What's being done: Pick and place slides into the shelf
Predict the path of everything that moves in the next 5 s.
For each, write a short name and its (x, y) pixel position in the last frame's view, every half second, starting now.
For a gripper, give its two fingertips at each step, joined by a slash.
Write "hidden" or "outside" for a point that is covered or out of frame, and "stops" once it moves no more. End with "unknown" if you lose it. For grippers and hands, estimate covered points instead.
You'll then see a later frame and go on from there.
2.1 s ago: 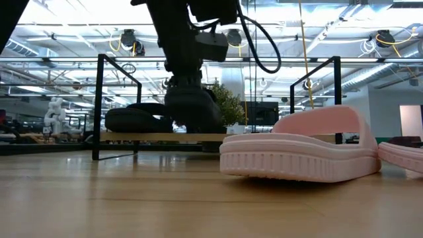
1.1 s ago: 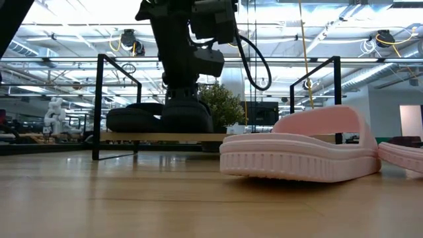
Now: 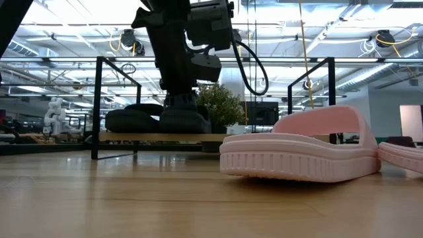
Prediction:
robot's left gripper: (187, 114)/(187, 117) (187, 110)/(188, 120) (187, 107)/(188, 122) (193, 99)/(195, 117) (192, 74)/(196, 88) (214, 1)/outside (268, 58)/(281, 59) (301, 92)/(312, 109) (302, 108)/(308, 123) (305, 113)/(309, 121) (321, 112)/(321, 112)

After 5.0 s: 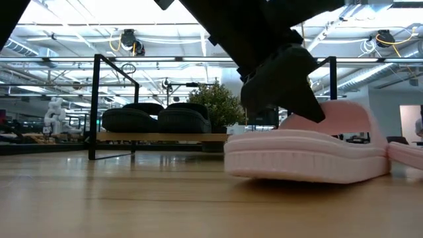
pink slide sandal: (308, 145) (316, 48) (289, 10) (266, 39) (255, 79) (250, 101) (242, 112) (239, 117) (238, 118) (235, 118) (235, 118)
robot's left gripper: (321, 112)/(321, 112) (313, 46)/(313, 46) outside (246, 34)/(246, 34) (237, 73)/(237, 73) (240, 90)/(240, 90) (236, 97)/(236, 97) (231, 107)/(231, 107) (229, 108)/(229, 108) (227, 111)/(227, 111) (227, 111)/(228, 113)

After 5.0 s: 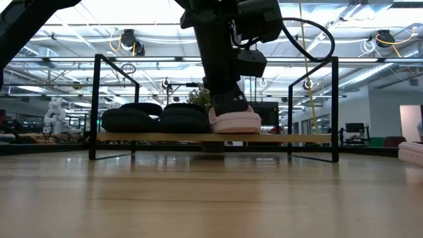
pink slide sandal: (416, 154) (416, 154) (416, 154) (416, 154) (416, 154) (416, 154) (416, 154) (416, 154) (416, 154) (413, 154) (388, 105)
robot's left gripper: (227, 111)/(228, 113) (228, 107)/(230, 114) (226, 98)/(230, 108) (225, 55)/(231, 63) outside outside stops

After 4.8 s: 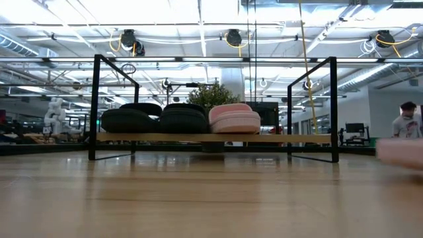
pink slide sandal: (407, 153) (360, 34) hidden (251, 5) (247, 15) (255, 15) (271, 4) hidden hidden (279, 18) (279, 29)
robot's right gripper: outside outside outside outside (247, 13)/(247, 13) (258, 11)/(258, 11) outside outside outside outside (287, 21)/(287, 21)

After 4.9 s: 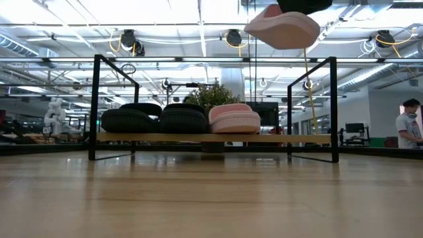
pink slide sandal: (282, 27) (269, 36) (263, 33) (265, 17) (262, 12) hidden hidden hidden hidden (265, 28) (266, 26)
robot's right gripper: (288, 20)/(288, 20) (273, 26)/(273, 26) (268, 29)/(268, 29) (272, 9)/(272, 9) outside outside outside outside outside (274, 25)/(274, 25) (275, 21)/(275, 21)

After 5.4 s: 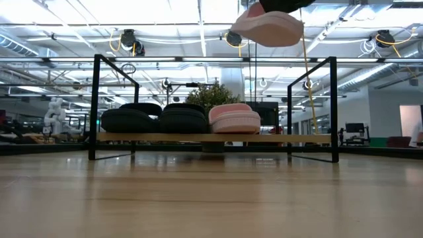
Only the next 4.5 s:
pink slide sandal: (267, 24) (259, 15) (258, 15) (259, 17) (259, 19) (258, 20) (257, 22) (257, 24) (256, 25) (247, 28)
robot's left gripper: outside outside outside outside (232, 5)/(243, 1) (230, 6)/(241, 2) (234, 5)/(236, 5) (239, 14)/(239, 14) (234, 13)/(234, 13) (232, 14)/(232, 14)
robot's right gripper: (273, 17)/(273, 17) (263, 7)/(263, 7) (262, 10)/(262, 10) (257, 7)/(257, 7) (254, 7)/(254, 7) (252, 8)/(252, 8) (253, 12)/(253, 12) (255, 16)/(255, 16) (256, 16)/(257, 16) (255, 17)/(261, 13)

